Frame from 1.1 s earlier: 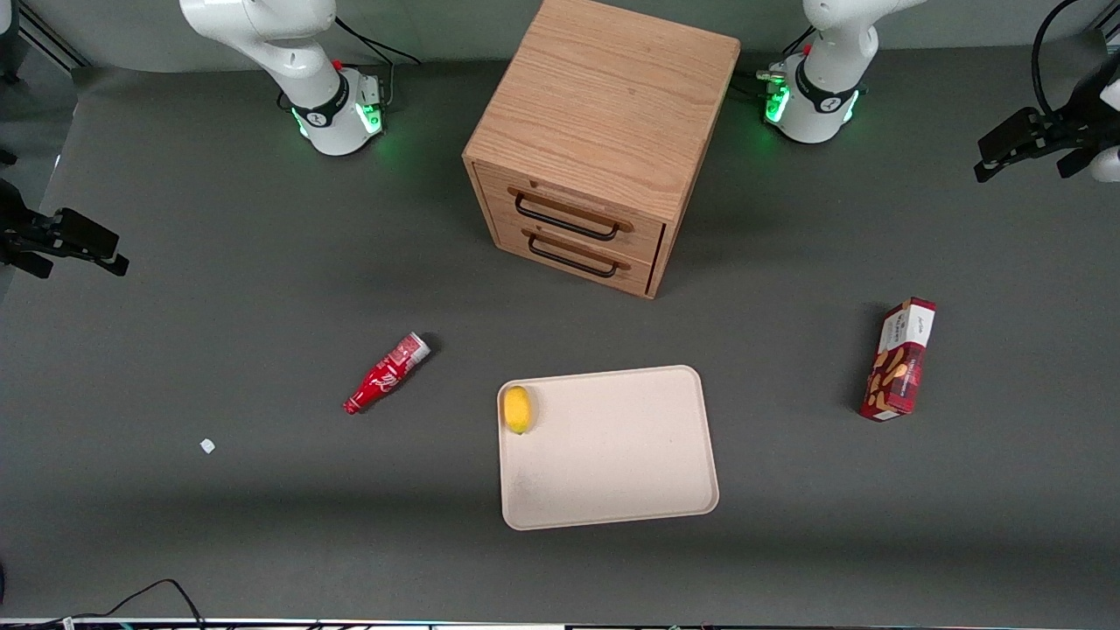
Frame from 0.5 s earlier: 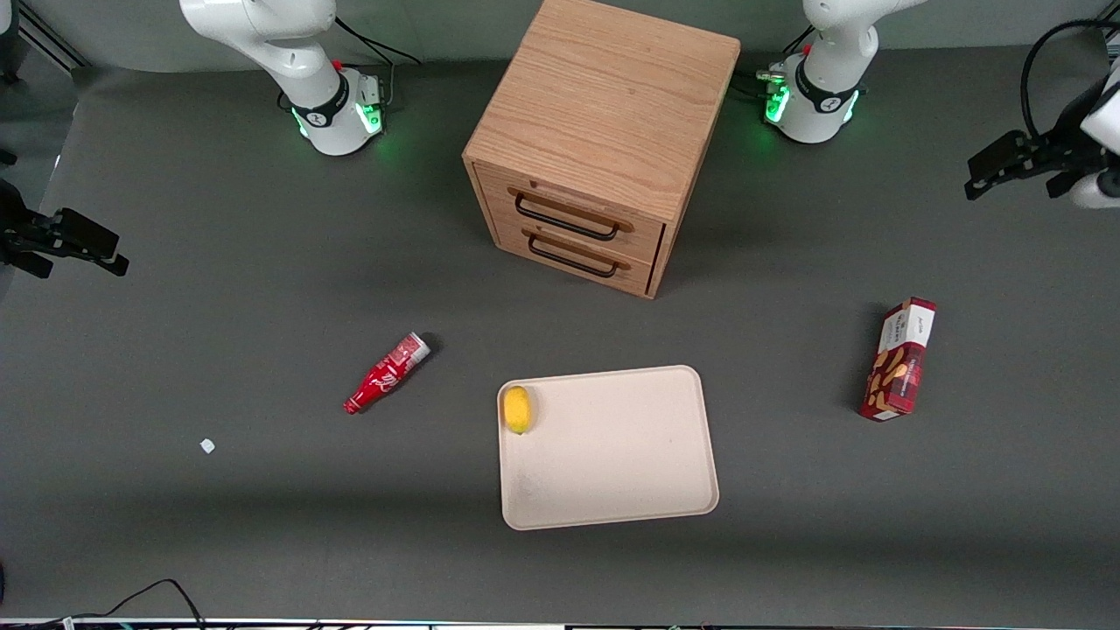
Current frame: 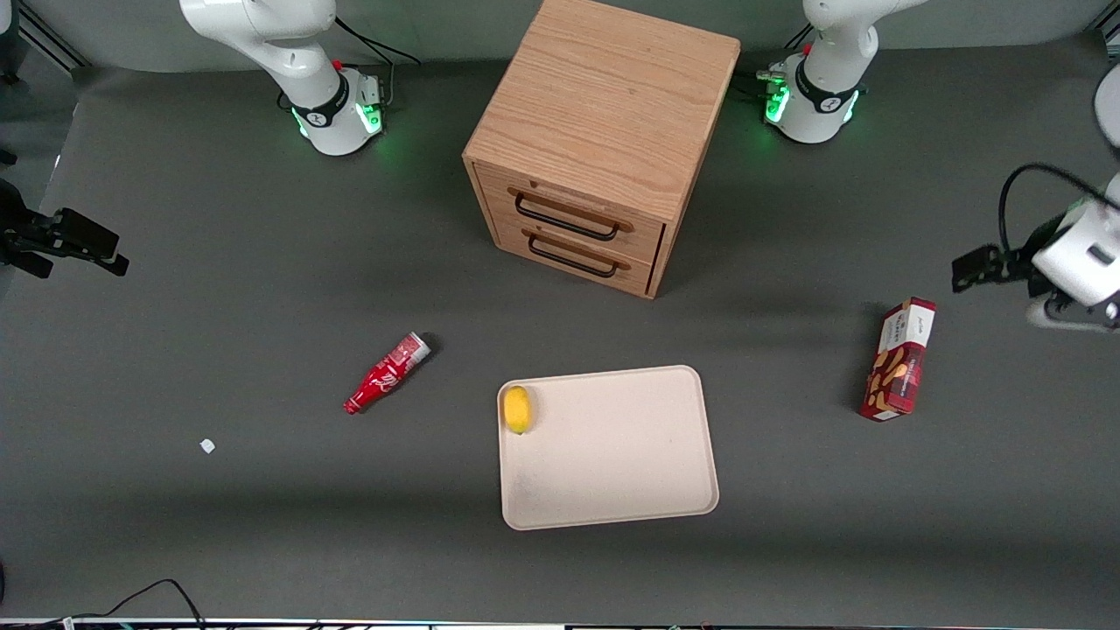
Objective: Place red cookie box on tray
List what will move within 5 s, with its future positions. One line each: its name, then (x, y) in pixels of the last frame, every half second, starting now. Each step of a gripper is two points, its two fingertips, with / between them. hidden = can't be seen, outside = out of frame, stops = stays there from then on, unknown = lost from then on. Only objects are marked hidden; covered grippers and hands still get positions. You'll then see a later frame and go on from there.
red cookie box: (898, 360) (898, 360) (898, 360) (898, 360) (897, 360) (904, 359) (932, 356) (896, 363) (780, 393) (737, 407) (710, 416)
gripper: (956, 287)/(1026, 291) (920, 348)/(978, 358) (883, 354)/(937, 366) (873, 358)/(923, 369) (882, 363)/(904, 368) (888, 364)/(899, 366) (928, 361)/(940, 363) (891, 368)/(904, 369) (767, 403)/(779, 402) (704, 423)/(715, 422) (688, 432)/(698, 431)

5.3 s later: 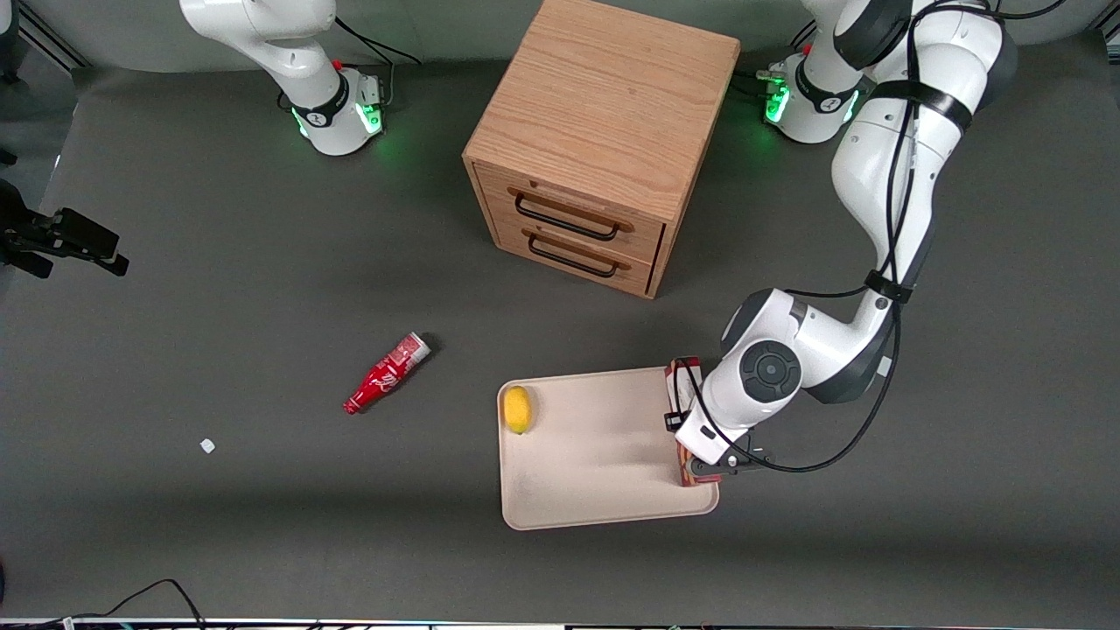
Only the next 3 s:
gripper: (686, 429)/(695, 428) (688, 432)/(700, 431) (672, 441)/(720, 434) (750, 413)/(801, 395) (897, 308)/(963, 301) (969, 235)/(1043, 233) (958, 219)/(1034, 219)

